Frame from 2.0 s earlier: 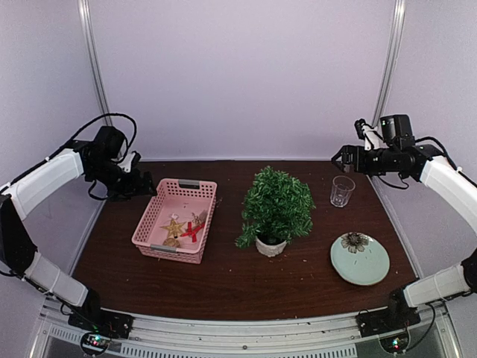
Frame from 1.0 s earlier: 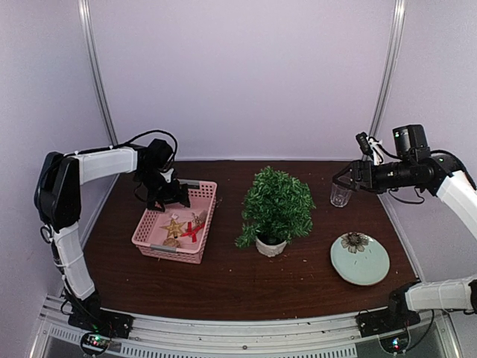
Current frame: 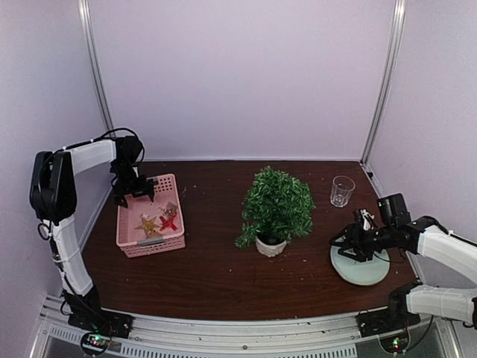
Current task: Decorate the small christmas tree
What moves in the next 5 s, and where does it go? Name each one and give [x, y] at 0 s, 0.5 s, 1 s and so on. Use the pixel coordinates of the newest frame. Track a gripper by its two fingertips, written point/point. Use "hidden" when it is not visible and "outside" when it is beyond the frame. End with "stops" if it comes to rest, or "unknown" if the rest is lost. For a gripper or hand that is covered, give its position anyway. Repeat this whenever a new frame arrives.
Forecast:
small potted christmas tree: [276, 211] [276, 211] [276, 211] [275, 211] [260, 210] [254, 208] [258, 208] stops
wire string lights with white battery box: [161, 214] [161, 214] [161, 214] [161, 214] [161, 214] [161, 214] [161, 214] [161, 214] [162, 213] [157, 179] [152, 145]
robot's left gripper: [128, 207]/[153, 201] [128, 195]/[153, 188] [128, 193]/[153, 185] [128, 193]/[153, 185] [127, 195]/[152, 187] [134, 202]/[155, 193] [153, 215]/[167, 211] [160, 212]/[170, 215] [168, 226]/[169, 226] [159, 180]/[159, 180] [157, 97]/[157, 97]
robot's right gripper: [329, 242]/[338, 252] [312, 240]/[318, 250] [296, 232]/[300, 243] [285, 232]/[289, 240] [272, 228]/[275, 235] [277, 224]/[282, 234] [295, 220]/[302, 231] [308, 216]/[317, 225] [312, 196]/[322, 204] [320, 160]/[331, 165] [316, 114]/[327, 120]

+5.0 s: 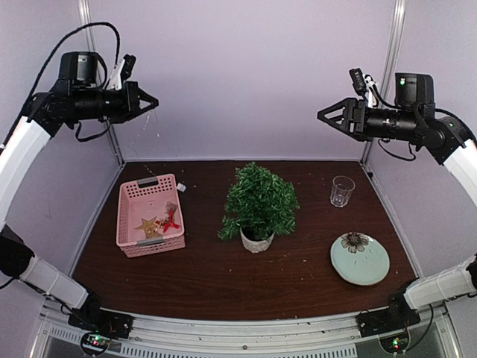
wire string lights with white battery box: [152, 148] [157, 127] [173, 138] [188, 130] [185, 132] [183, 134] [163, 153] [182, 168] [192, 189] [202, 210] [200, 213]
robot's left gripper: [157, 102]/[158, 101] [157, 53]/[157, 53] [177, 56]/[177, 56] [187, 61]/[187, 61] [186, 62]/[186, 62] [171, 58]/[171, 57] [165, 103]/[165, 103] [174, 131]/[174, 131] [166, 131]/[166, 131] [173, 192]/[175, 192] [149, 210]/[159, 218]
robot's right gripper: [318, 116]/[328, 122] [285, 102]/[295, 106] [220, 118]/[235, 116] [179, 118]/[200, 117] [160, 127]/[174, 127] [163, 128]/[163, 128] [185, 116]/[185, 116] [188, 124]/[188, 124] [203, 119]/[203, 119] [208, 178]/[208, 178] [205, 170]/[205, 170]

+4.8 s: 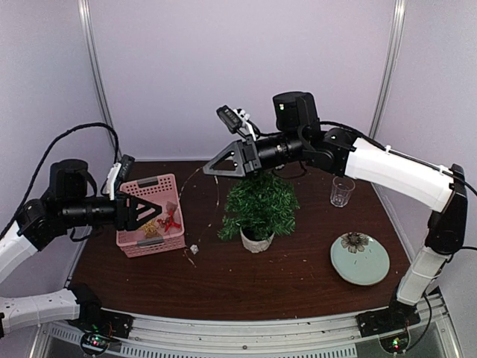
wire string lights with white battery box: [200, 214] [200, 212] [199, 209] [197, 205] [193, 204] [188, 205] [183, 205] [180, 206] [177, 206] [175, 207] [188, 202]
robot's left gripper: [151, 205]/[162, 210] [150, 217]/[159, 233] [178, 223]/[184, 245] [186, 218]/[195, 233] [191, 225]/[193, 229] [197, 209]/[197, 209] [185, 170]/[185, 170] [183, 141]/[183, 140] [171, 128]/[171, 128] [170, 156]/[170, 156] [197, 175]/[197, 175]
robot's right gripper: [205, 171]/[205, 171] [204, 173]/[204, 173] [209, 161]/[209, 161] [203, 154]/[203, 154] [199, 149]/[199, 149] [194, 147]/[202, 154] [212, 150]/[222, 153] [191, 182]/[199, 172] [186, 193]/[186, 193] [191, 148]/[191, 148] [241, 169]/[241, 169]

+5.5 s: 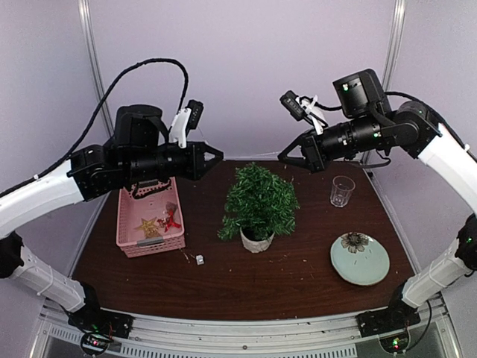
wire string lights with white battery box: [209, 192] [214, 187] [213, 204] [215, 220] [225, 227] [223, 226] [225, 219] [226, 215] [226, 212] stops
robot's left gripper: [221, 155]/[221, 155] [223, 135]/[224, 135] [209, 145]/[220, 146] [193, 169]/[200, 185] [234, 176]/[238, 190] [249, 179]/[249, 180] [254, 164]/[254, 164] [257, 147]/[258, 147] [259, 144]/[259, 144] [250, 141]/[250, 141] [249, 148]/[249, 148]
robot's right gripper: [281, 158]/[281, 158] [287, 163]/[287, 162] [290, 162]/[290, 162] [280, 157]/[280, 157] [272, 167]/[272, 166] [268, 163]/[268, 163] [273, 174]/[282, 164] [287, 165]/[299, 153] [281, 146]/[287, 140] [280, 151]/[280, 150] [289, 159]/[301, 147]

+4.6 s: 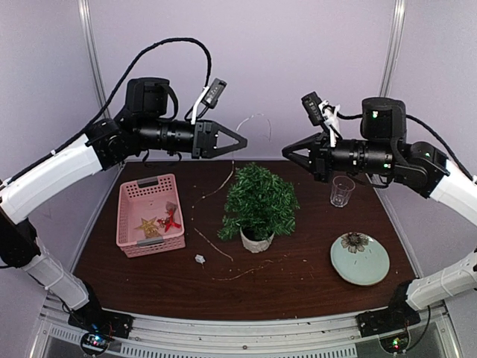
wire string lights with white battery box: [225, 208] [227, 210] [227, 209] [227, 209] [226, 210] [227, 215] [227, 217] [226, 222] [228, 226] stops
robot's left gripper: [247, 144]/[247, 144] [251, 147]/[251, 147] [253, 141]/[253, 141] [253, 145]/[253, 145] [245, 141]/[245, 141] [246, 153]/[246, 153] [244, 160]/[244, 160] [241, 166]/[241, 166] [236, 172]/[241, 175] [235, 168]/[235, 168] [229, 176]/[233, 177]
robot's right gripper: [284, 152]/[284, 152] [287, 156]/[298, 143] [275, 149]/[280, 143] [279, 141]/[279, 141] [286, 162]/[286, 162] [282, 182]/[282, 182] [288, 183]/[288, 183] [286, 195]/[286, 195] [285, 196]/[286, 196] [285, 194]/[285, 194] [286, 191]/[286, 191]

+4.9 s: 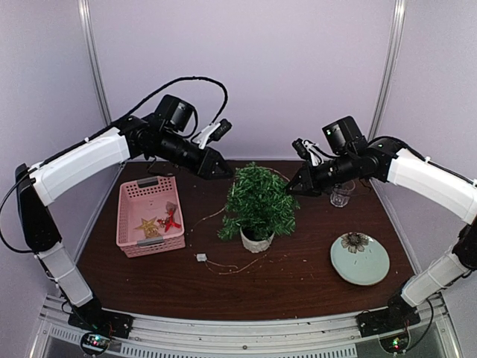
wire string lights with white battery box: [228, 226] [228, 226] [228, 226] [227, 222] [227, 214] [227, 218] [226, 227] stops
robot's left gripper: [228, 175]/[233, 176] [236, 175]/[237, 175] [233, 181]/[236, 182] [237, 181]/[238, 181] [233, 158]/[233, 158] [235, 171]/[235, 171] [233, 191]/[233, 191] [232, 192]/[232, 192] [212, 184]/[221, 185] [189, 191]/[200, 195] [206, 238]/[208, 257]
robot's right gripper: [286, 191]/[286, 191] [286, 191]/[286, 191] [286, 191]/[286, 191] [286, 189]/[286, 189] [288, 182]/[288, 182] [286, 188]/[286, 188] [283, 201]/[283, 201] [282, 204]/[282, 205] [285, 198]/[292, 201] [288, 190]/[303, 196] [299, 185]/[316, 192]

